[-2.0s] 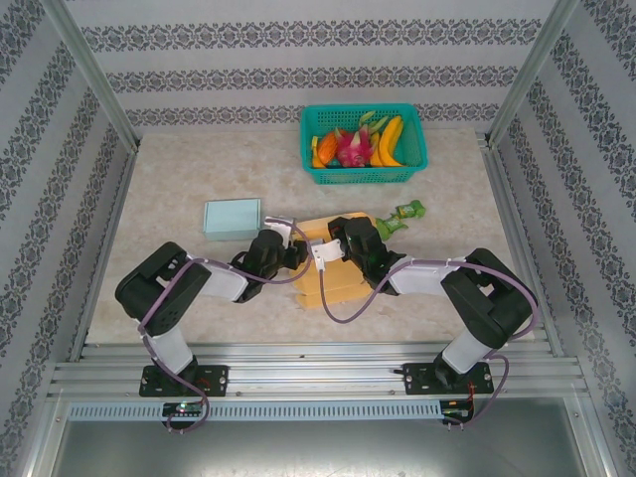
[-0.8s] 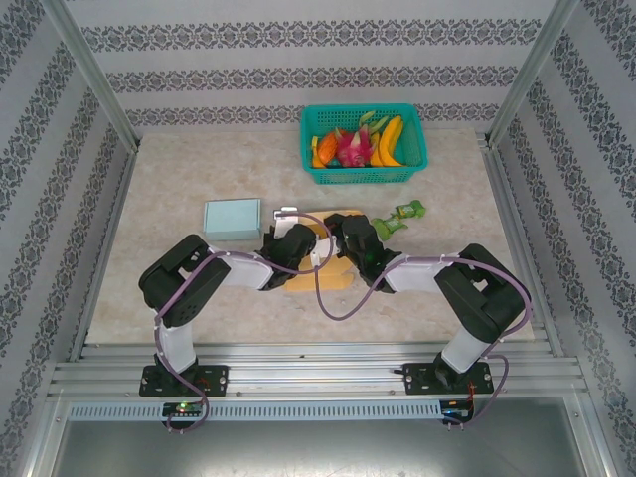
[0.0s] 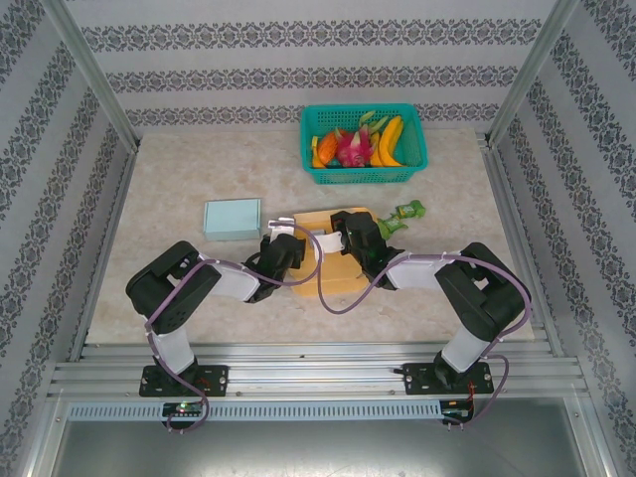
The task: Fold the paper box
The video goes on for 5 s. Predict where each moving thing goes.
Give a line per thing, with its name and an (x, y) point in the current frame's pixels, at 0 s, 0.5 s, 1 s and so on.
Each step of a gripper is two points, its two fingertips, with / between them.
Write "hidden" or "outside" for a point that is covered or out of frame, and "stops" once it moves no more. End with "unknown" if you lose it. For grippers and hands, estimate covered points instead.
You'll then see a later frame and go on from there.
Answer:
orange paper box: (332, 251) (325, 249) (318, 251) (311, 255) (304, 258) (303, 260) (304, 260) (304, 260) (304, 260) (306, 258) (308, 256)
robot's left gripper: (277, 237)/(297, 240) (286, 231)/(291, 231) (283, 233)/(285, 233) (274, 235)/(276, 235) (270, 243)/(271, 243) stops
robot's right gripper: (335, 216)/(335, 216) (334, 215)/(334, 215) (332, 222)/(332, 215) (337, 214)/(342, 203) (337, 214)/(349, 211) (314, 224)/(325, 221) (316, 225)/(328, 223) (297, 227)/(307, 224) (314, 241)/(324, 238) (333, 233)/(345, 231) (334, 235)/(346, 234)

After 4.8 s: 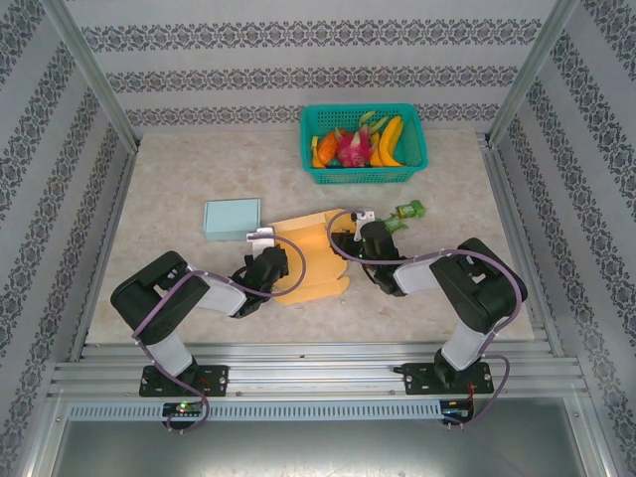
orange paper box: (308, 256) (307, 256) (306, 258) (305, 263) (304, 268) (303, 271) (302, 272) (302, 273) (300, 274) (302, 273) (310, 270)
robot's right gripper: (335, 234)/(347, 233) (329, 238)/(341, 237) (316, 240)/(327, 238) (317, 241)/(329, 237) (349, 239)/(366, 233) (362, 245)/(377, 239) (342, 254)/(356, 246) (332, 259)/(345, 250) (331, 260)/(344, 249) (328, 257)/(341, 246) (326, 251)/(338, 243)

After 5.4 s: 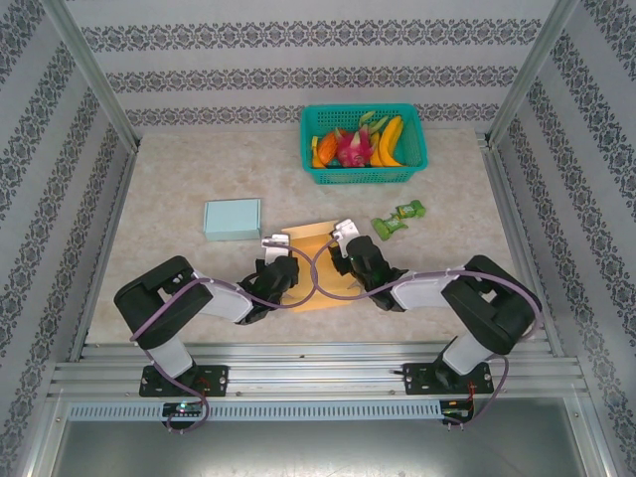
robot's left gripper: (284, 251)/(285, 251) (287, 250)/(288, 250) (289, 250)/(290, 250) (286, 252)/(288, 252) (289, 252)/(290, 252) (285, 252)/(286, 252) (285, 252)/(287, 252) (289, 251)/(290, 251) (285, 250)/(286, 250) (292, 250)/(293, 250) (293, 250)/(298, 251)
robot's right gripper: (334, 243)/(342, 239) (347, 235)/(352, 233) (347, 228)/(357, 226) (340, 236)/(351, 233) (346, 235)/(352, 234) (337, 239)/(351, 236) (342, 236)/(354, 233) (346, 237)/(357, 234) (349, 241)/(366, 237) (346, 225)/(363, 222) (349, 230)/(363, 227)

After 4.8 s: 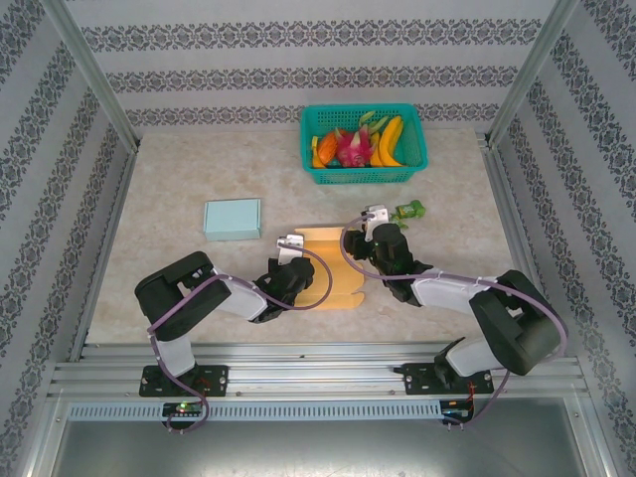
orange paper box: (326, 268) (326, 268) (325, 269) (324, 268) (323, 266) (320, 260) (317, 254) (317, 254) (316, 253) stops
robot's left gripper: (293, 249)/(294, 250) (290, 251)/(307, 254) (288, 251)/(304, 256) (278, 252)/(290, 257) (295, 246)/(300, 248) (299, 235)/(303, 237) (298, 229)/(298, 229) (291, 234)/(302, 238) (285, 230)/(296, 234) (296, 225)/(297, 226) (295, 223)/(295, 224)
robot's right gripper: (347, 229)/(363, 227) (347, 232)/(362, 229) (347, 233)/(362, 231) (347, 233)/(362, 231) (347, 234)/(362, 231) (341, 233)/(356, 230) (340, 231)/(355, 229) (339, 232)/(353, 229) stops

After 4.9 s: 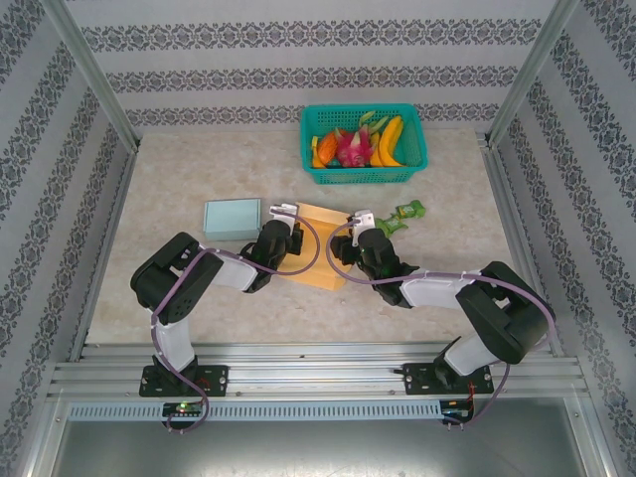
orange paper box: (316, 247) (318, 253) (315, 275) (317, 274) (319, 272) (319, 271) (321, 274) stops
robot's left gripper: (294, 222)/(294, 222) (299, 228)/(300, 229) (301, 252)/(301, 253) (302, 257)/(302, 257) (302, 255)/(302, 256) (299, 250)/(301, 253) (308, 248)/(312, 254) (313, 238)/(322, 251) (290, 213)/(313, 224) (268, 243)/(299, 242) (290, 250)/(314, 248)
robot's right gripper: (335, 235)/(349, 232) (350, 225)/(368, 221) (380, 243)/(398, 240) (384, 258)/(400, 254) (386, 261)/(402, 257) (387, 262)/(403, 258) (389, 263)/(405, 259) (389, 263)/(405, 259) (385, 266)/(402, 262) (372, 270)/(388, 265) (363, 275)/(379, 268)

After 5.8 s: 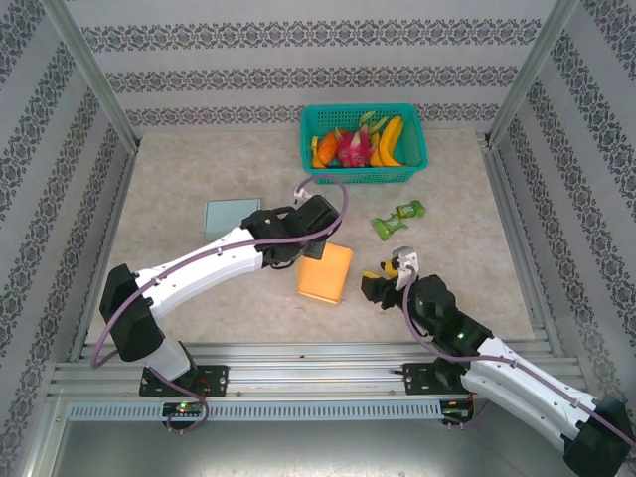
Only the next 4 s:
orange paper box: (324, 272) (308, 277) (299, 281) (298, 287) (297, 292) (300, 285) (303, 276) (301, 281) (297, 287)
robot's left gripper: (308, 236)/(308, 236) (314, 238)/(314, 239) (307, 253)/(307, 253) (312, 257)/(312, 257) (312, 255)/(312, 256) stops
robot's right gripper: (363, 273)/(380, 265) (371, 251)/(394, 243) (342, 248)/(352, 228) (336, 265)/(339, 243) (332, 272)/(333, 250) (336, 266)/(337, 244) (334, 267)/(335, 246) (331, 265)/(331, 251) (331, 264)/(331, 252)

